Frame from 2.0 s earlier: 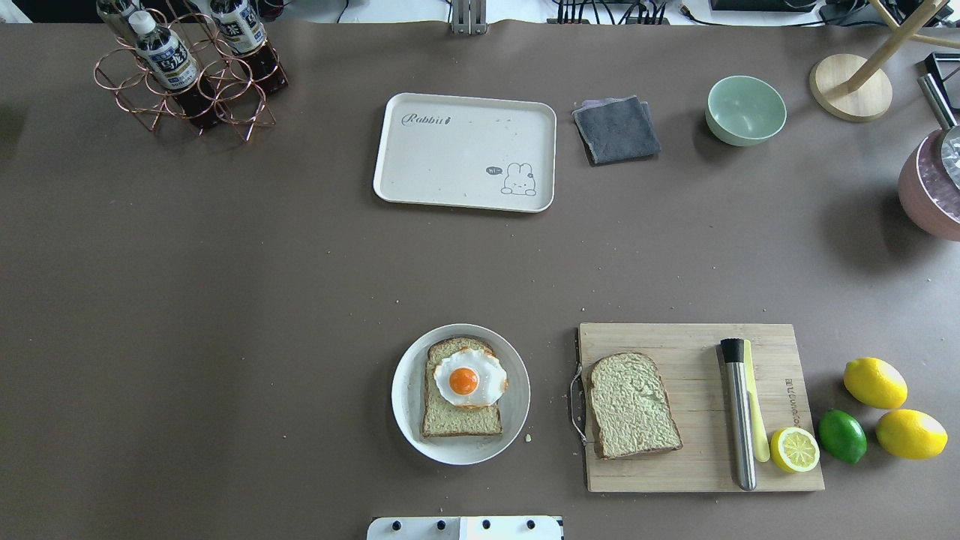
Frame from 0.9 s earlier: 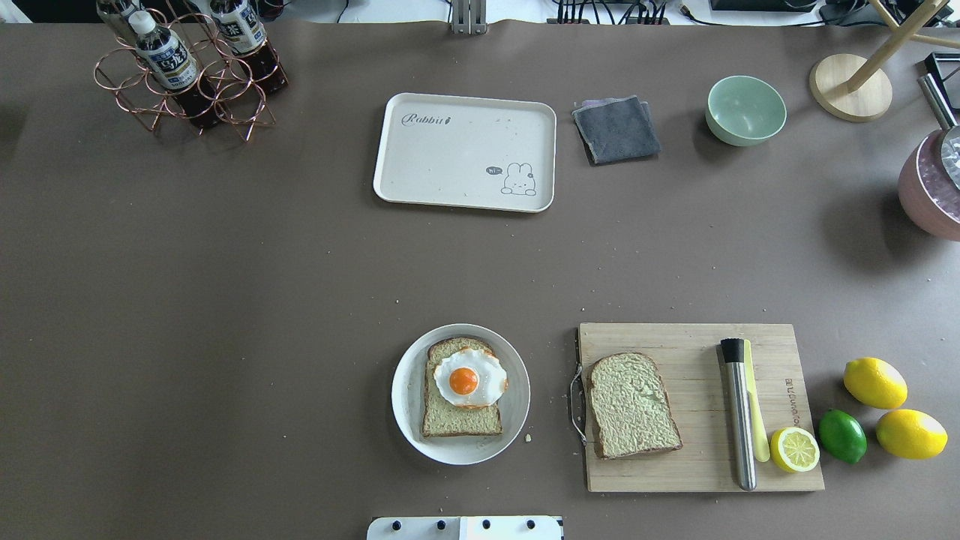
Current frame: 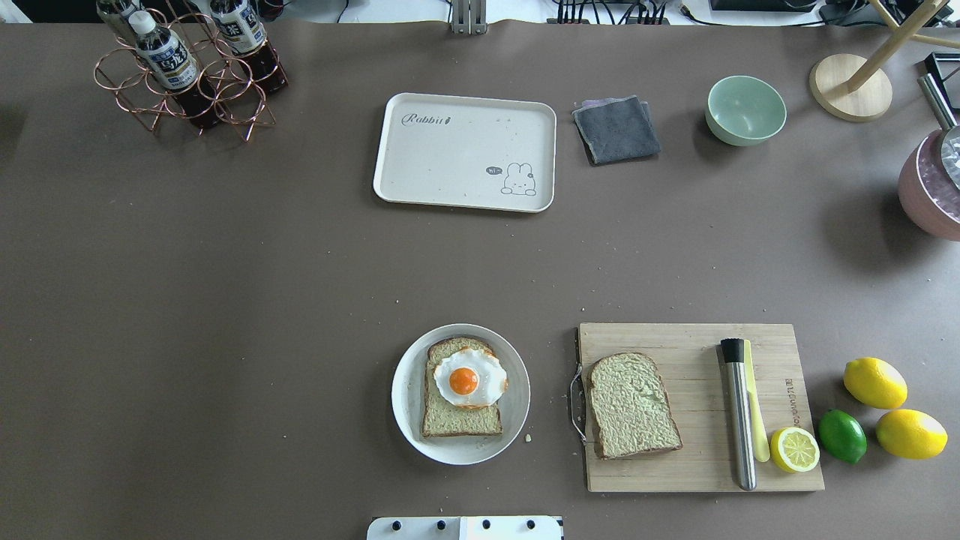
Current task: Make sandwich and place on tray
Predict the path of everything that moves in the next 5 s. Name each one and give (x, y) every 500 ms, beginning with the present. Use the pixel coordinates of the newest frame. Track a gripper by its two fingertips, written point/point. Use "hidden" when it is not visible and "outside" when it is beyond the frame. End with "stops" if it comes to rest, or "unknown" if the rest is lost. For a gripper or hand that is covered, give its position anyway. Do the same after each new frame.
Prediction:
robot's left gripper: outside outside outside outside outside outside outside outside outside outside (23, 219)/(74, 208)
robot's right gripper: outside outside outside outside outside outside outside outside outside outside (893, 235)/(937, 239)

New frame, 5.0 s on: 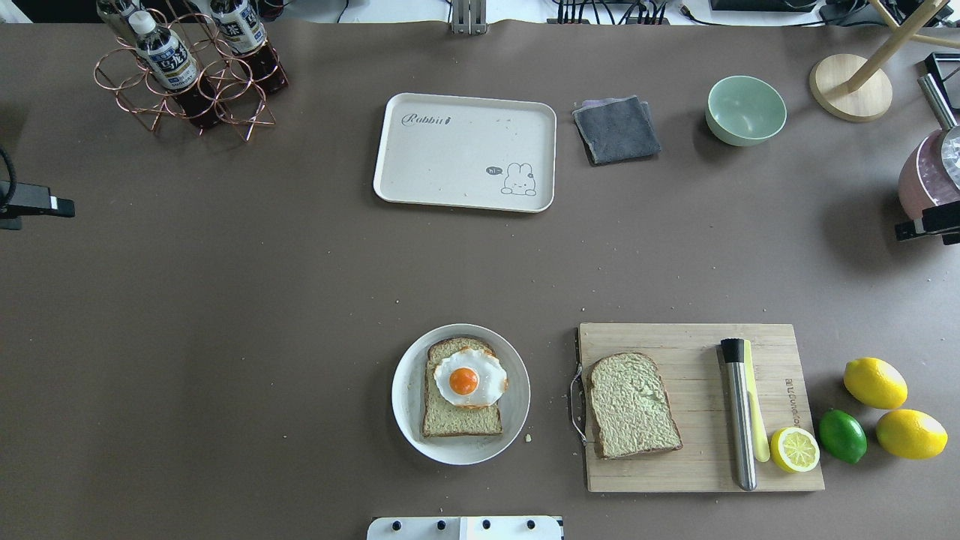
robot's left gripper: (14, 218)/(65, 207) (100, 238)/(150, 225) (141, 252)/(191, 239) (151, 255)/(201, 243) stops
robot's right gripper: (898, 234)/(941, 237) (807, 258)/(854, 266) (717, 299)/(767, 307) (655, 353)/(704, 358) (640, 388)/(689, 390) (636, 400)/(682, 400) (636, 399)/(674, 399) (648, 382)/(670, 382) (660, 384)/(660, 384) (655, 384)/(663, 384) (651, 385)/(664, 385)

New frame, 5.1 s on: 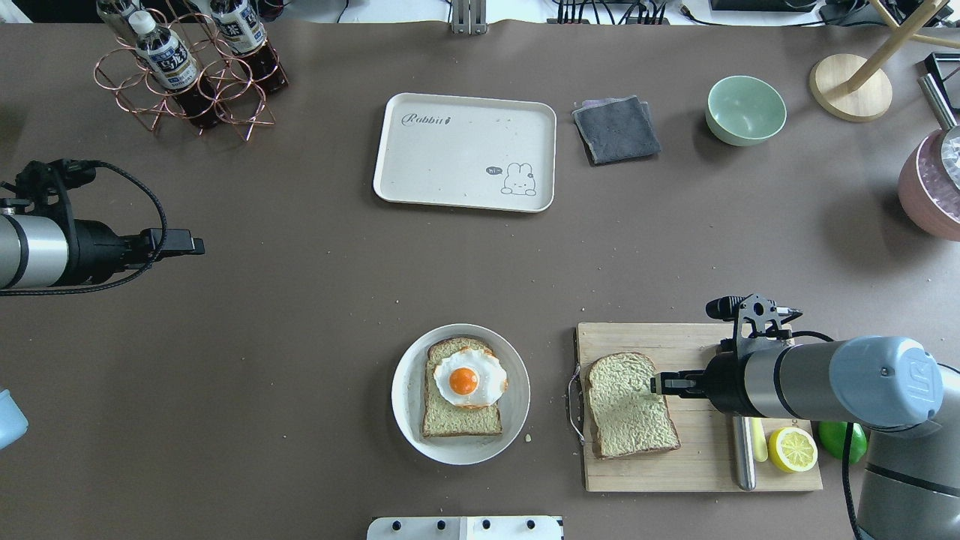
plain bread slice: (630, 405) (630, 405) (629, 405) (626, 402) (611, 386) (572, 362) (495, 366) (467, 378) (462, 384) stops
robot's left gripper: (149, 258)/(199, 245) (149, 258)/(199, 245) (149, 258)/(199, 245) (149, 258)/(199, 245) (150, 258)/(200, 245) (154, 256)/(203, 243) (157, 255)/(206, 243) (158, 255)/(207, 242) (159, 254)/(208, 241) (163, 252)/(212, 240) (175, 251)/(223, 236)
robot's right gripper: (651, 385)/(664, 385) (648, 384)/(673, 385) (642, 392)/(668, 393) (647, 397)/(652, 397) (644, 384)/(650, 384) (602, 359)/(606, 360) (525, 362)/(528, 362) (496, 374)/(499, 375) (492, 382)/(495, 382) (477, 372)/(508, 375) (474, 337)/(528, 345)

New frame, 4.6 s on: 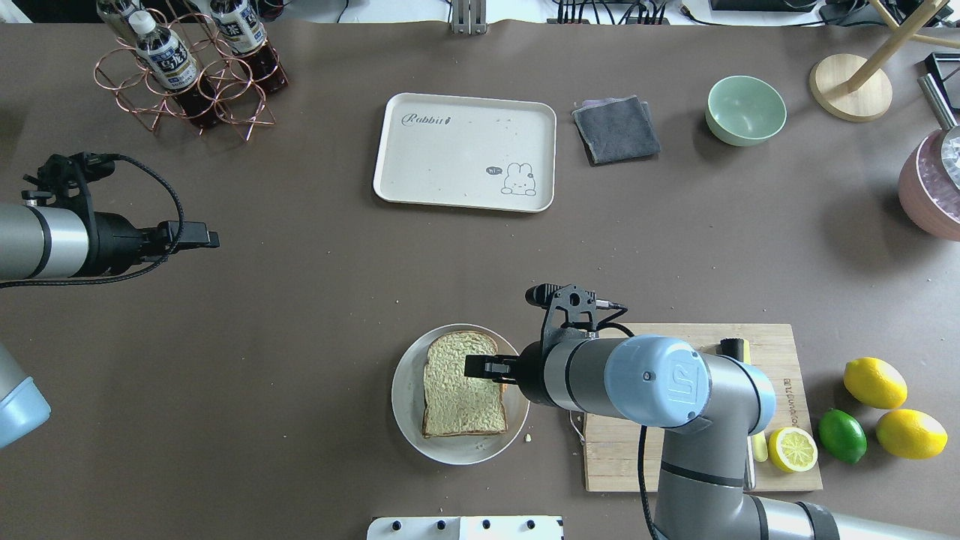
plain bread slice: (462, 384) (462, 384) (462, 384) (462, 384) (462, 384) (462, 384) (462, 384) (470, 374) (462, 318) (452, 256) (453, 198)
round white plate: (461, 395) (461, 395) (461, 395) (461, 395) (461, 395) (461, 395) (461, 395) (464, 383) (457, 328) (447, 267) (449, 208)
bread slice with fried egg: (462, 387) (462, 387) (462, 387) (462, 387) (462, 387) (462, 387) (462, 387) (469, 378) (461, 323) (450, 262) (452, 204)
robot's left gripper: (164, 252)/(213, 239) (191, 256)/(238, 239) (285, 308)/(331, 290) (363, 346)/(413, 327) (372, 356)/(416, 341) (372, 377)/(414, 365) (385, 394)/(412, 386) (398, 392)/(401, 391) (405, 377)/(406, 377) (388, 317)/(389, 316) (383, 223)/(385, 222)
robot's right gripper: (472, 367)/(514, 371) (484, 318)/(538, 328) (544, 257)/(597, 275) (576, 229)/(626, 251) (581, 223)/(631, 245) (582, 222)/(632, 244) (582, 222)/(632, 244) (582, 222)/(632, 244) (582, 218)/(632, 240) (605, 225)/(655, 247) (646, 245)/(695, 269)

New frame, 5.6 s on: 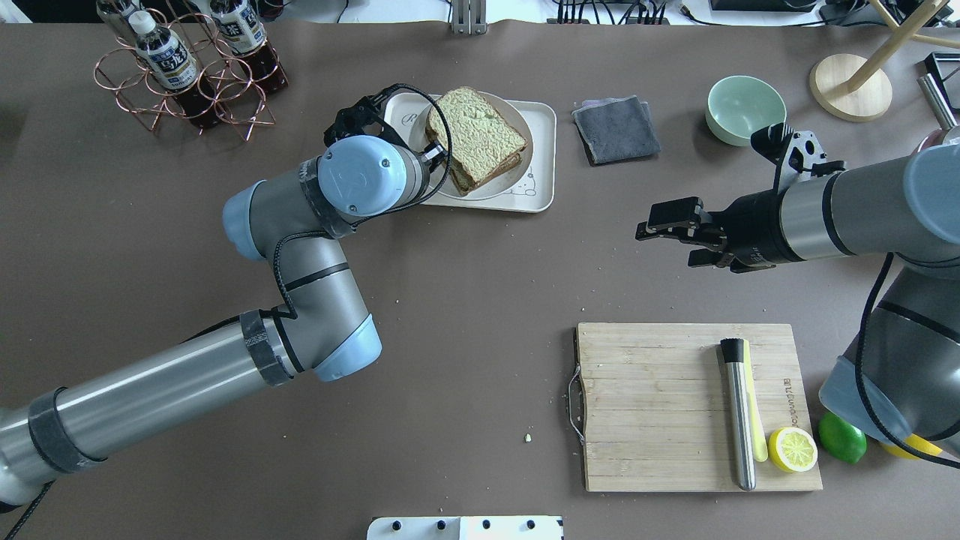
robot's left gripper: (417, 177)/(419, 176) (414, 169)/(415, 168) (410, 169)/(420, 161) (359, 180)/(401, 149) (298, 195)/(349, 162) (214, 213)/(274, 192) (133, 187)/(199, 171) outside/(52, 134) outside outside outside
robot's right gripper: (639, 235)/(687, 259) (628, 225)/(676, 249) (627, 222)/(675, 247) (626, 222)/(675, 247) (630, 218)/(678, 243) (676, 182)/(723, 210) (822, 169)/(869, 190) outside outside outside outside

